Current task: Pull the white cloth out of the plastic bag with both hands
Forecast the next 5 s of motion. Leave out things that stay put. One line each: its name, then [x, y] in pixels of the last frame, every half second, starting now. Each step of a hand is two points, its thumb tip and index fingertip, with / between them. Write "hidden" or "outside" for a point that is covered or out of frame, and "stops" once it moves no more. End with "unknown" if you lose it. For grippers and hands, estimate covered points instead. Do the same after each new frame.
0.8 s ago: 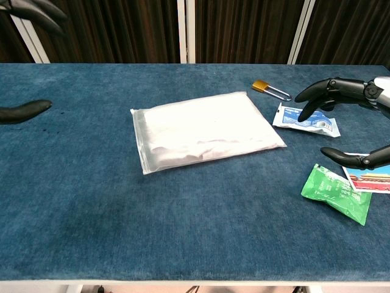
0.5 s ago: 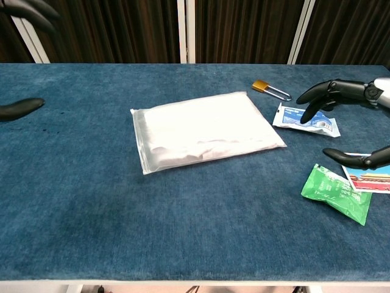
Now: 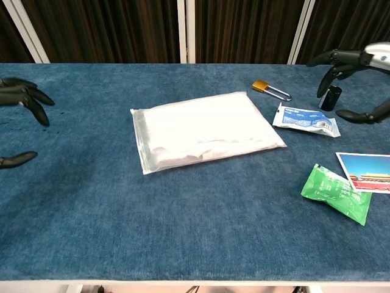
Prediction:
translucent plastic bag: [204, 131] [204, 131] [204, 131] [205, 130] [206, 129] [207, 129] [208, 129] [202, 131] [175, 142] stops
white cloth: [208, 130] [208, 130] [208, 130] [208, 130] [208, 129] [209, 129] [210, 129] [203, 131] [175, 142] stops
left robot hand: [37, 154]/[48, 125] [72, 164]/[82, 140] [108, 168]/[116, 150] [131, 163]/[137, 136] [139, 157]/[144, 134] [142, 157]/[149, 135] [152, 154]/[160, 137] [139, 153]/[142, 138] [107, 166]/[110, 148] [107, 168]/[109, 150] [105, 170]/[107, 152]
right robot hand: [336, 112]/[319, 96] [303, 113]/[291, 102] [273, 112]/[268, 106] [262, 115]/[258, 109] [256, 116]/[253, 110] [254, 116]/[251, 110] [252, 117]/[250, 110] [256, 104]/[249, 100] [273, 149]/[261, 121] [252, 124]/[238, 101] [233, 105]/[218, 89]

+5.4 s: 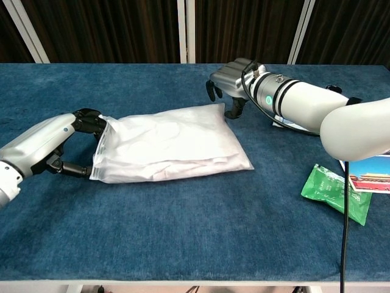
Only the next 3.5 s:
translucent plastic bag: [170, 145] [168, 145] [168, 143] [171, 139] [199, 122] [239, 105] [256, 103] [255, 114]
white cloth: [170, 145] [168, 145] [167, 144] [165, 140] [151, 127] [129, 116] [112, 120] [119, 125]
left robot hand: [100, 172]/[103, 153] [98, 172]/[102, 154] [95, 169]/[99, 153] [88, 165]/[91, 150] [56, 153]/[58, 139] [19, 141]/[20, 127] outside outside
right robot hand: [225, 114]/[213, 101] [219, 114]/[213, 104] [219, 109]/[215, 102] [224, 103]/[222, 97] [256, 84]/[254, 78] [300, 69]/[298, 61] [318, 74]/[314, 56] [317, 96]/[302, 40]

